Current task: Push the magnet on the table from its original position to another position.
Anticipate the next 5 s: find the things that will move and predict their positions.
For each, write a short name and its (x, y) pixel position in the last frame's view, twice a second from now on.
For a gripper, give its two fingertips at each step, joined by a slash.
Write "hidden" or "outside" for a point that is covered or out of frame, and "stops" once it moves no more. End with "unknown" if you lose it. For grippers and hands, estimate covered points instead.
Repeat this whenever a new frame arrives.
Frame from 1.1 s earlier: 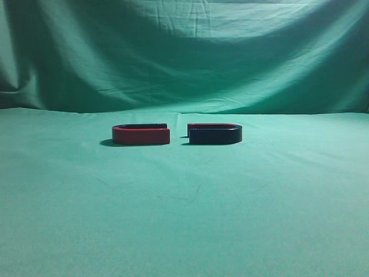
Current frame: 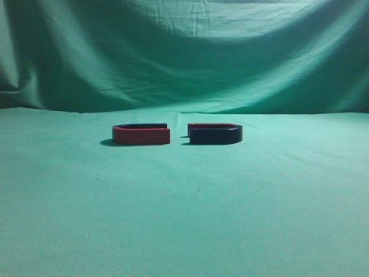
red and dark blue horseshoe magnet: (214, 133) (214, 133) (214, 133) (214, 133) (214, 133) (207, 133) (194, 134) stops
robot's right gripper: outside outside outside (292, 81)/(292, 81) (260, 127)/(260, 127) (235, 135)/(235, 135) (230, 121)/(230, 121) (246, 2)/(246, 2) outside outside outside

